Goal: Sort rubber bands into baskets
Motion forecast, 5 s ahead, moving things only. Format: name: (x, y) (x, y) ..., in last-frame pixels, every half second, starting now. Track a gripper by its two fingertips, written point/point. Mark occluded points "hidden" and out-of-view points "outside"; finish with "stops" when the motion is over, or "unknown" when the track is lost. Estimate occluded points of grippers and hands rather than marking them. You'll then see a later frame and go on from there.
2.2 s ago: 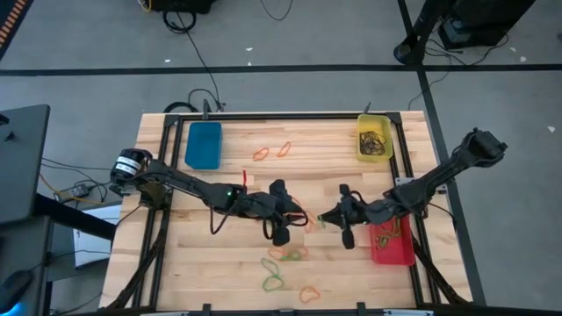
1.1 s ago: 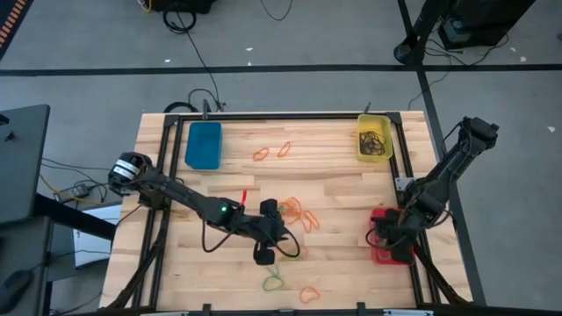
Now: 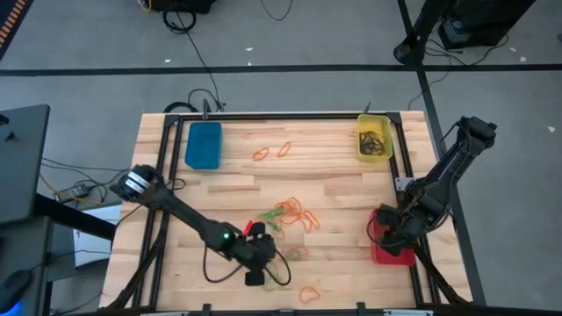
green rubber band: (291, 256) (291, 256) (291, 256) (291, 255) (290, 255) (290, 255) (290, 255) (290, 255) (290, 255) hidden (306, 244)
orange rubber band: hidden hidden hidden hidden (278, 254) (278, 254) (278, 254) (278, 254) (278, 254) (284, 243) (285, 241)
robot's left gripper: (271, 254)/(271, 261) (263, 255)/(263, 261) (270, 256)/(270, 257) (292, 239)/(292, 239) (295, 214)/(295, 214) (293, 215)/(293, 215) (274, 224)/(274, 224) (265, 234)/(265, 234) (261, 237)/(261, 237) (258, 231)/(259, 232) (261, 223)/(261, 223)
robot's right gripper: (385, 242)/(389, 235) (371, 229)/(373, 223) (338, 214)/(339, 206) (315, 198)/(317, 191) (309, 205)/(309, 199) (300, 206)/(298, 202) (293, 235)/(294, 229) (292, 253)/(290, 246) (293, 254)/(291, 249) (303, 212)/(304, 211) (307, 240)/(307, 239)

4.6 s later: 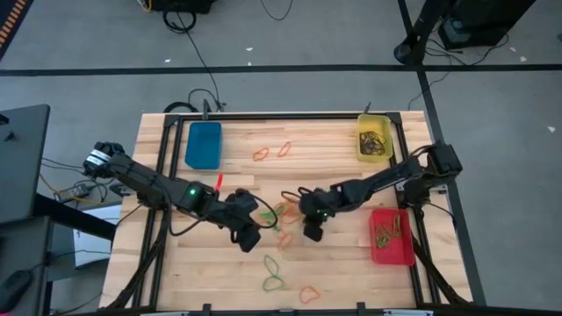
green rubber band: hidden (306, 244) (308, 249) (313, 252) (327, 248) (340, 244) (364, 241) (383, 241) stops
robot's left gripper: (260, 226)/(260, 226) (262, 222)/(262, 223) (262, 228)/(262, 229) (262, 229)/(262, 229) (264, 221)/(264, 221) (266, 214)/(267, 214) (269, 225)/(269, 226) (264, 229)/(268, 234) (268, 243)/(270, 250) (266, 252)/(269, 259) (269, 257)/(269, 257)
robot's right gripper: (303, 223)/(304, 222) (306, 240)/(307, 236) (302, 245)/(301, 235) (307, 259)/(302, 248) (302, 249)/(302, 248) (310, 240)/(310, 240) (378, 236)/(378, 236) (389, 227)/(392, 221) (371, 220)/(373, 209) (367, 217)/(368, 206) (356, 217)/(358, 207)

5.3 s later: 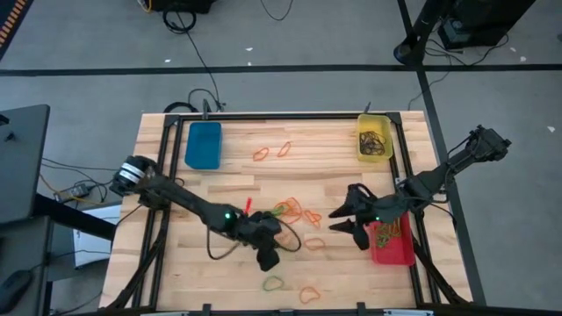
green rubber band: hidden hidden (292, 226) (292, 224) (292, 225) (294, 222) (299, 223) (335, 239) (371, 242) (381, 238) (382, 239)
robot's left gripper: (280, 246)/(280, 246) (292, 226)/(292, 226) (289, 227)/(289, 227) (288, 225)/(288, 225) (291, 225)/(291, 225) (294, 219)/(294, 219) (293, 218)/(294, 220) (274, 231)/(275, 239) (275, 238)/(277, 245) (274, 260)/(276, 267) (272, 274)/(275, 279)
robot's right gripper: (329, 227)/(329, 216) (303, 234)/(303, 224) (296, 231)/(295, 221) (294, 233)/(294, 232) (294, 231)/(293, 220) (292, 226)/(292, 219) (292, 219)/(292, 219) (340, 249)/(340, 249) (385, 246)/(385, 245) (394, 232)/(396, 221) (381, 216)/(381, 204)

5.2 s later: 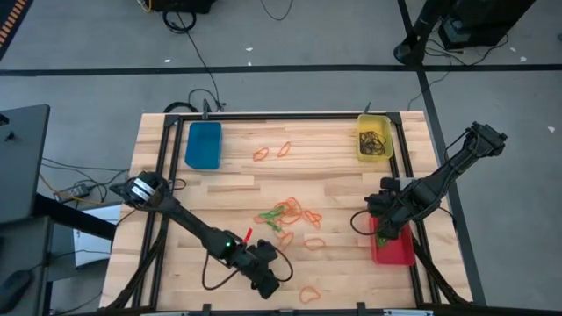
robot's left gripper: (273, 278)/(276, 283) (272, 286)/(275, 289) (258, 272)/(261, 275) (259, 262)/(263, 265) (262, 263)/(269, 268) (258, 265)/(264, 268) (262, 264)/(262, 264) (295, 254)/(295, 254) (314, 238)/(314, 238) (312, 231)/(312, 231) (306, 222)/(307, 225)
robot's right gripper: (375, 217)/(375, 205) (365, 228)/(364, 216) (368, 232)/(367, 219) (367, 229)/(365, 216) (362, 225)/(361, 213) (359, 225)/(358, 213) (344, 224)/(343, 213) (324, 242)/(322, 232) (314, 246)/(312, 237) (316, 242)/(315, 234) (319, 233)/(319, 233)

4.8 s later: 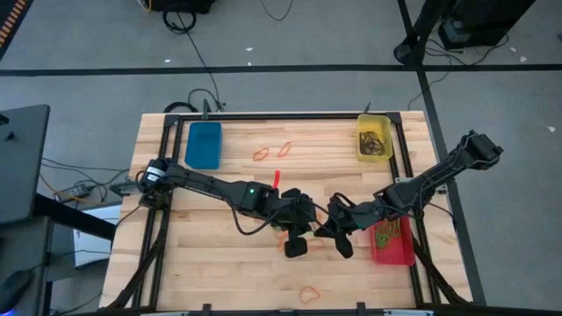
green rubber band: (315, 231) (343, 250) (362, 243) (380, 237) hidden (391, 251) stops
green rubber band: hidden hidden hidden hidden hidden hidden hidden (279, 209) hidden (296, 214) (293, 220)
robot's left gripper: (310, 228)/(310, 229) (297, 217)/(297, 220) (292, 227)/(293, 229) (282, 212)/(283, 215) (267, 214)/(271, 219) (270, 219)/(272, 225) (280, 212)/(282, 218) (271, 210)/(274, 215) (277, 219)/(277, 219) (296, 214)/(296, 214) (298, 218)/(298, 218)
robot's right gripper: (314, 235)/(314, 234) (338, 249)/(338, 249) (390, 247)/(390, 247) (396, 238)/(398, 233) (383, 246)/(387, 239) (364, 245)/(366, 238) (345, 214)/(347, 206) (333, 213)/(336, 204) (324, 222)/(327, 215) (298, 217)/(300, 211) (299, 211)/(302, 205)

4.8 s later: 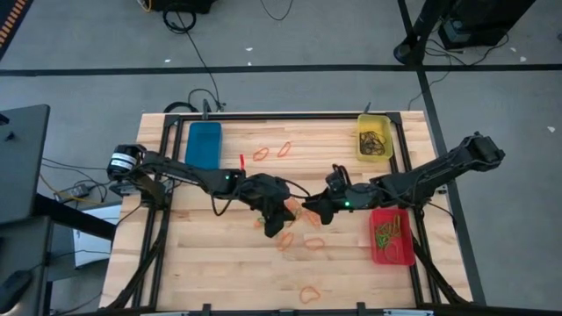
green rubber band: (294, 218) (292, 225) (290, 222) (296, 214) (300, 212) (301, 212) (299, 214) (305, 225) (311, 235) (341, 237) (381, 236)
robot's left gripper: (295, 218)/(295, 218) (299, 220)/(299, 221) (294, 223)/(294, 223) (292, 218)/(292, 218) (300, 216)/(300, 216) (301, 216)/(300, 216) (299, 219)/(299, 220) (297, 221)/(297, 222) (288, 229)/(287, 235) (272, 216)/(274, 223) (274, 206)/(277, 213)
robot's right gripper: (301, 204)/(305, 199) (298, 217)/(299, 211) (303, 217)/(303, 215) (300, 218)/(298, 202) (300, 222)/(295, 205) (301, 223)/(297, 212) (301, 222)/(296, 212) (301, 221)/(300, 220) (312, 230)/(312, 230) (344, 241)/(344, 241) (389, 241)/(389, 240)

